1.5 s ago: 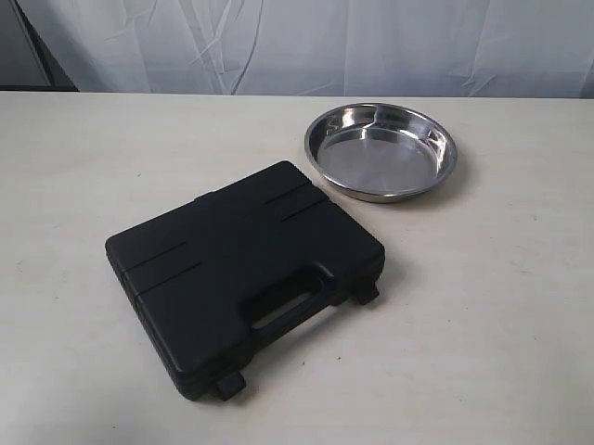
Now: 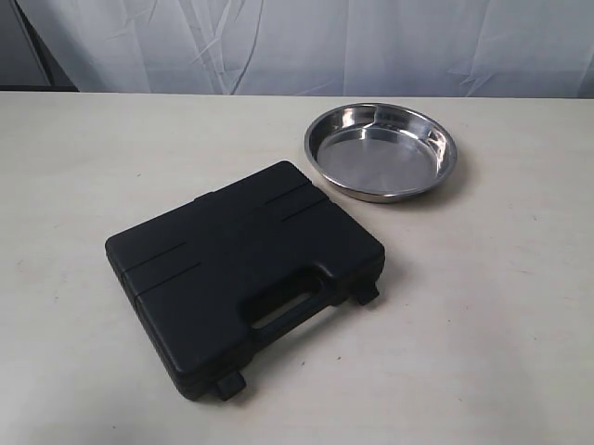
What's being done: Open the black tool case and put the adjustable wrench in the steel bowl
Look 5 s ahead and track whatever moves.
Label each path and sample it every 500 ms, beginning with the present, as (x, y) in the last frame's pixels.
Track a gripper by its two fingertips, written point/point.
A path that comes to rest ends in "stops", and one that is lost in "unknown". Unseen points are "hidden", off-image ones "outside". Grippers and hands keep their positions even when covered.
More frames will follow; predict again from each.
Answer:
black tool case: (244, 276) (244, 276) (244, 276) (244, 276) (245, 275) (254, 281) (268, 291) (243, 300) (212, 305) (220, 303) (227, 301)
adjustable wrench with black handle: hidden hidden hidden hidden hidden hidden (286, 290) (267, 323) (245, 359) stops
robot's right gripper: outside (345, 249)/(345, 249) (267, 335)/(267, 301) (278, 349)/(276, 304) (276, 346)/(273, 315) (268, 297)/(265, 268) (261, 245)/(257, 226) (191, 318)/(183, 296) (145, 123)/(145, 115) (151, 151)/(151, 151) (294, 390)/(294, 390)

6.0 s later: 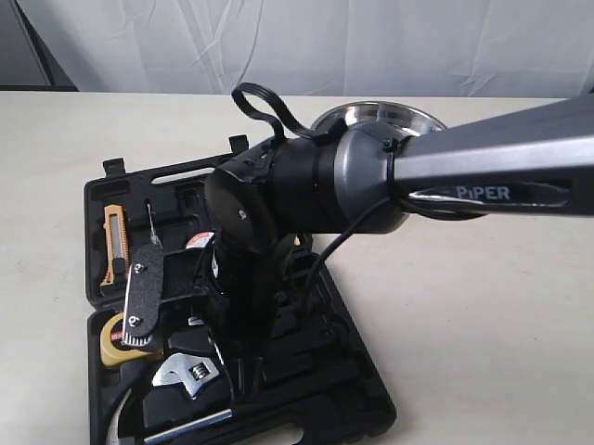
adjustable wrench with black handle: (245, 359) (245, 359) (245, 359) (245, 358) (245, 351) (243, 334) (259, 290) (346, 135) (382, 138) (384, 156) (382, 158)
robot's right gripper: (225, 353)/(225, 353) (226, 378)/(226, 328) (243, 377)/(235, 329) (247, 386)/(238, 346) (247, 386)/(242, 363) (238, 375)/(233, 351) (231, 328)/(230, 304) (333, 109)/(345, 97) (368, 142)/(380, 134) (372, 140)/(385, 134) (383, 108)/(385, 107)

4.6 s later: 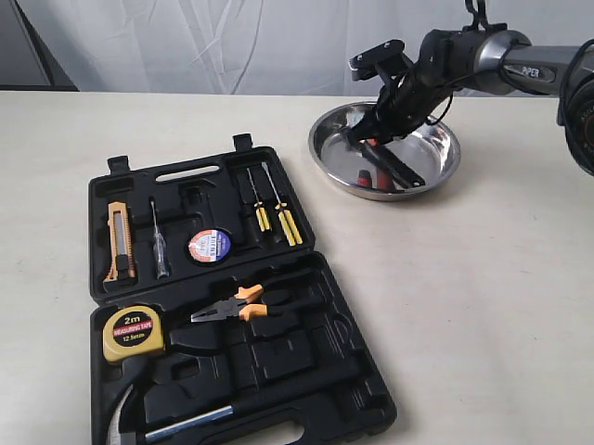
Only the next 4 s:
robot's right gripper: (369, 140)/(388, 131) (391, 94)/(391, 94) (501, 27)/(501, 27) (568, 110)/(568, 110) outside outside stops

